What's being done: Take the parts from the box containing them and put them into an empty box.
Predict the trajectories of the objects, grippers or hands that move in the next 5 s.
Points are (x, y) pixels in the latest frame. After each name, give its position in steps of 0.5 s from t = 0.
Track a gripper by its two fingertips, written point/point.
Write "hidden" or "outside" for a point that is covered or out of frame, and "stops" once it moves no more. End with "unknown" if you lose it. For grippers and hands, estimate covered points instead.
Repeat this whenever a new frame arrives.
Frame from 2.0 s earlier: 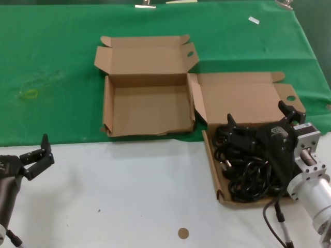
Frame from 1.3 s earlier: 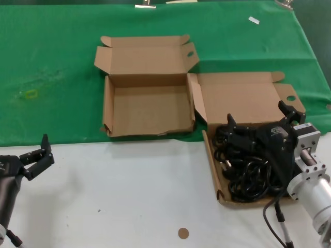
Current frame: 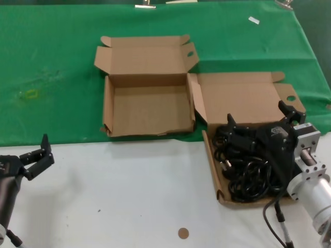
robot's left gripper: outside/(47, 135) outside/(47, 134) outside/(44, 133) (1, 132)/(37, 130) (13, 129)/(26, 128) (17, 128)/(22, 128) stops
robot's right gripper: (231, 117)/(280, 105) (231, 117)/(280, 105) (230, 119)/(279, 106) (232, 123)/(279, 103) (239, 131)/(278, 98) (249, 143)/(273, 96) (268, 169)/(273, 116) (292, 193)/(283, 140) (302, 195)/(289, 149) (288, 179)/(280, 150) (278, 171)/(275, 157)

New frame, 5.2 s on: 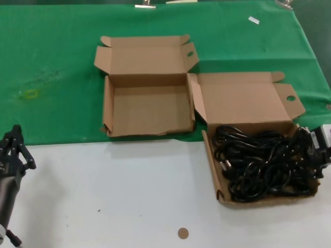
bundled black power cord: (262, 173) (257, 162) (235, 141) (204, 116) (166, 98) (146, 91) (146, 99) (145, 105) stops
robot's left gripper: (18, 128)/(22, 128) (18, 128)/(22, 128) (18, 128)/(22, 128) (18, 128)/(22, 128) (18, 128)/(22, 128) (18, 128)/(22, 128) (18, 128)/(22, 128) (18, 128)/(22, 128) (15, 129)/(24, 128) (5, 131)/(34, 129) outside/(41, 132)
robot's right gripper: (277, 168)/(275, 160) (274, 160)/(273, 156) (261, 135)/(260, 130) (218, 111)/(217, 107) (173, 89)/(172, 85) (159, 85)/(159, 81) (163, 82)/(162, 74) (162, 85)/(159, 67) (150, 98)/(152, 64) (144, 108)/(159, 65) (155, 110)/(184, 73)

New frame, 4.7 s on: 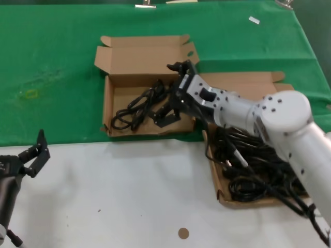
robot's left gripper: outside/(39, 131) outside/(45, 133) stops
robot's right gripper: (147, 110)/(169, 68) (166, 110)/(200, 78) (200, 113)/(243, 92) (231, 117)/(279, 105) stops

